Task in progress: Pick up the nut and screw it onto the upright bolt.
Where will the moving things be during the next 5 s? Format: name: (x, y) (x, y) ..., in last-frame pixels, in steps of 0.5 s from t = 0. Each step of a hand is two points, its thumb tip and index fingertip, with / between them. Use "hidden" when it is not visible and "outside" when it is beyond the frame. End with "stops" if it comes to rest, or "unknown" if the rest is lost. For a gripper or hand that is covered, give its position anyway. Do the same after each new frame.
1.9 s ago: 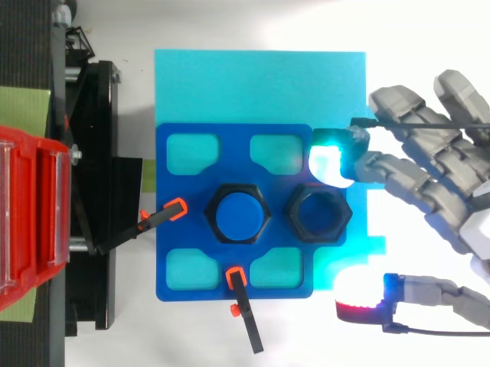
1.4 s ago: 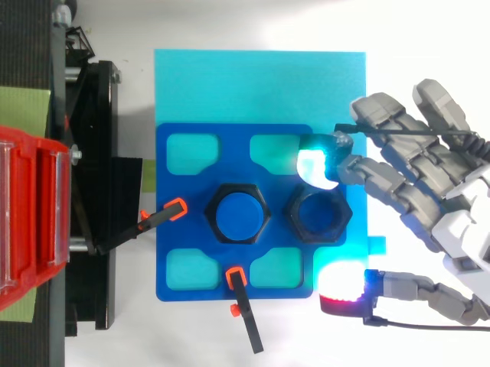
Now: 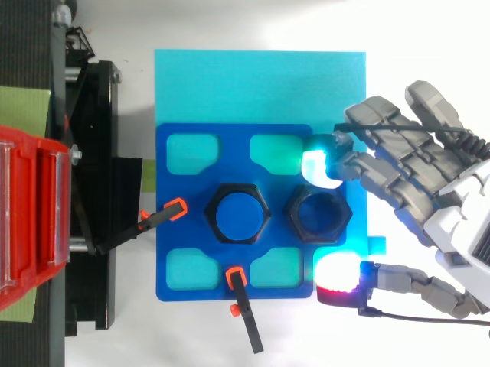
black hex nut: (319, 213) (322, 220) (324, 226) (327, 222) (346, 206) (359, 198) (348, 204) (309, 206) (260, 231) (249, 221) (249, 216)
five-fingered robot hand: (333, 271)/(318, 171) (333, 268)/(324, 177) (332, 276)/(330, 184) (335, 273)/(335, 181) (351, 256)/(349, 163) (367, 250)/(362, 152) (360, 261)/(348, 150) (328, 270)/(311, 144) (288, 296)/(256, 166) (275, 281)/(243, 159) (273, 274)/(241, 159)

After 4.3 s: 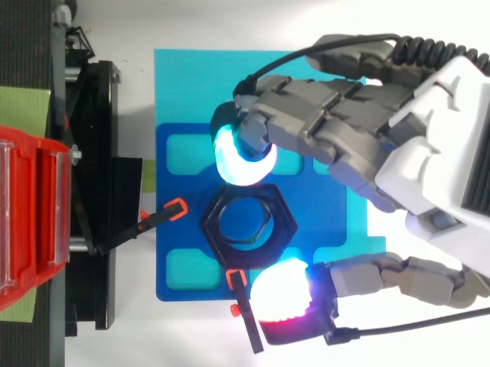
black hex nut: (248, 226) (250, 212) (248, 221) (249, 221) (249, 209) (241, 211) (240, 211) (239, 214) (227, 218) (231, 217) (240, 217)
five-fingered robot hand: (276, 289)/(242, 163) (274, 270)/(243, 154) (272, 278)/(239, 164) (273, 276)/(239, 165) (273, 265)/(240, 154) (265, 266)/(232, 155) (263, 266)/(230, 155) (260, 269)/(229, 160) (241, 272)/(216, 164) (248, 273)/(220, 163) (260, 271)/(230, 162)

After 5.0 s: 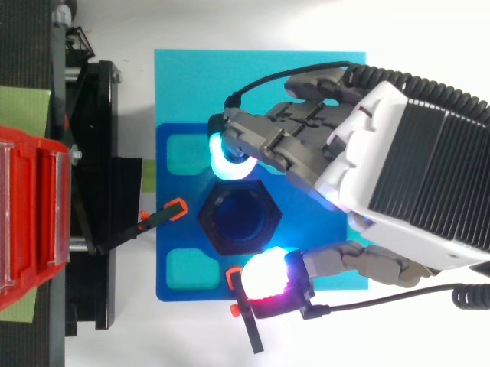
five-fingered robot hand: (260, 271)/(230, 162) (261, 271)/(230, 163) (261, 274)/(227, 168) (256, 274)/(226, 168) (254, 274)/(224, 166) (253, 274)/(220, 162) (252, 278)/(211, 153) (247, 302)/(187, 149) (239, 320)/(183, 167) (231, 338)/(178, 185) (223, 338)/(177, 197)

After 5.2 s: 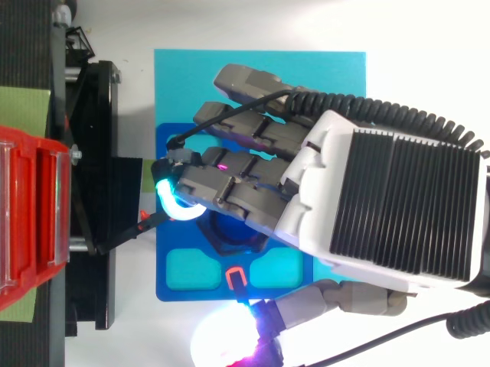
black hex nut: (236, 217) (240, 217) (243, 218) (243, 219) (243, 219) (243, 219) (242, 220) (243, 222) (245, 224) (242, 222) (240, 221)
five-fingered robot hand: (220, 336)/(176, 202) (224, 327)/(185, 199) (228, 296)/(210, 181) (235, 266)/(231, 163) (239, 264)/(197, 130) (239, 289)/(167, 141) (238, 318)/(162, 188) (245, 320)/(179, 195) (253, 317)/(201, 191) (273, 274)/(234, 166) (293, 232)/(267, 140)

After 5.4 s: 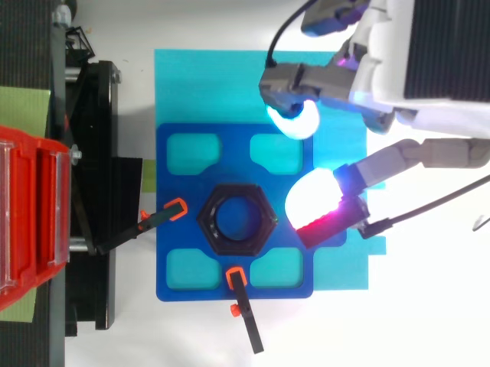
five-fingered robot hand: (309, 198)/(293, 120) (317, 216)/(230, 80) (286, 241)/(200, 128) (276, 268)/(195, 159) (277, 287)/(205, 180) (279, 283)/(217, 176) (281, 273)/(233, 169) (286, 253)/(244, 157) (292, 232)/(255, 144) (299, 221)/(209, 95) (270, 321)/(175, 212)

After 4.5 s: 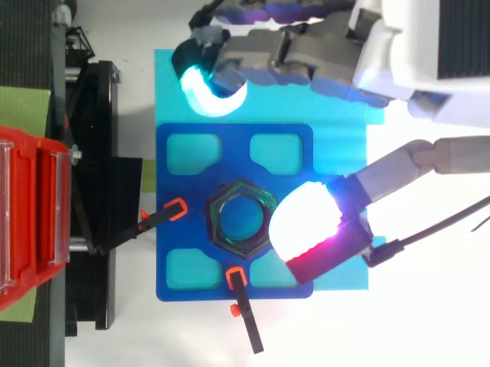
five-fingered robot hand: (299, 221)/(209, 95) (270, 321)/(175, 212) (283, 333)/(190, 232) (288, 308)/(194, 216) (296, 271)/(223, 186) (311, 225)/(287, 152) (327, 195)/(269, 99) (302, 229)/(219, 116) (281, 302)/(179, 182) (270, 329)/(171, 216) (255, 324)/(163, 217)

